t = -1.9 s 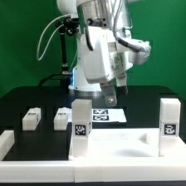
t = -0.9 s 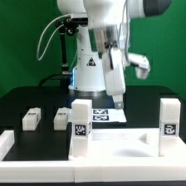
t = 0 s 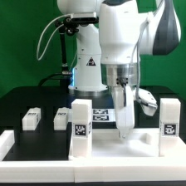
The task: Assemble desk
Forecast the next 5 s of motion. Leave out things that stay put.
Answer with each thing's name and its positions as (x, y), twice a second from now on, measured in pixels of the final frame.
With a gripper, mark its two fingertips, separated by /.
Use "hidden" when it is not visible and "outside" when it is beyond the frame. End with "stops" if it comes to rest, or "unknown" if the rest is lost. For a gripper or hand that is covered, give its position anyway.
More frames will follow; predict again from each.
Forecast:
white desk top with attached legs: (125, 142) (125, 142) (124, 141) (123, 139) (120, 139) (115, 137) (118, 136) (133, 137) (132, 137) (124, 136) (119, 134)
gripper: (122, 127)/(124, 138) (121, 130)/(124, 139) (123, 134)/(123, 135) (123, 134)/(123, 135) (116, 132)/(117, 133) (100, 132)/(102, 132) (93, 131)/(95, 132) (97, 136)/(100, 136) (92, 138)/(95, 137) (84, 142)/(87, 142) (83, 141)/(84, 141)

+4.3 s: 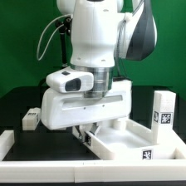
white desk top with attached legs: (126, 137) (121, 135) (115, 133) (110, 131) (117, 135) (124, 139) (124, 140) (124, 140) (124, 141) (123, 142) (123, 142)
gripper: (86, 141)/(88, 140) (82, 141)/(84, 140) (93, 141)/(93, 141) (101, 143)/(102, 142) (108, 156)/(108, 155) (119, 158)/(119, 157) (118, 155)/(118, 154) (115, 156)/(115, 154) (115, 158)/(115, 156) (114, 163)/(115, 152) (113, 164)/(114, 151)

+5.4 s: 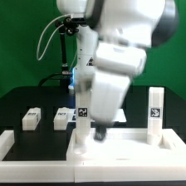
gripper: (97, 134)/(102, 123) (80, 126)/(98, 120) (41, 92)/(70, 90) (13, 82)/(48, 82) (14, 98)/(44, 98) (20, 102)/(44, 105) (27, 104)/(45, 104) (33, 103)/(50, 102) (36, 106)/(52, 106) (43, 108)/(60, 109) (48, 114)/(65, 116)

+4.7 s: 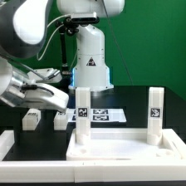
white desk leg: (62, 119) (63, 119) (65, 119) (67, 119) (67, 119) (67, 112) (69, 93) (92, 83) (108, 82) (112, 80) (123, 79)
gripper: (45, 110)/(62, 112) (50, 117)/(67, 118) (52, 118)/(68, 120) (56, 118)/(64, 119) (56, 118)/(64, 119) (56, 114)/(63, 115) (55, 80)/(63, 79) (72, 75)/(80, 74) (94, 70)/(103, 69) (106, 57)/(119, 56) (116, 59)/(129, 57)

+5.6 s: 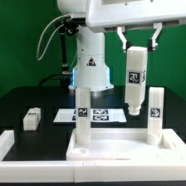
white desk leg: (136, 79) (153, 92) (166, 105) (165, 118) (168, 123) (170, 125) stops
gripper: (132, 51)/(148, 50) (156, 66)/(173, 64) (160, 78)/(177, 76) (159, 89)/(176, 88) (161, 95)/(177, 94) (166, 98)/(183, 96) (157, 99)/outside (157, 99)/outside (154, 100)/outside (152, 98)/outside (153, 104)/outside

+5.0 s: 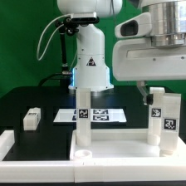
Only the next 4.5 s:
white desk leg: (170, 125) (171, 125) (171, 125) (172, 125) (173, 126) (174, 126) (172, 126) (169, 126) stops
gripper: (153, 104)/outside (168, 104)/outside (169, 103)/(184, 105) (177, 104)/(183, 106) (176, 104)/outside (164, 107)/outside (154, 111)/outside (162, 111)/(178, 111) (162, 111)/(173, 113) (164, 109)/(174, 113)

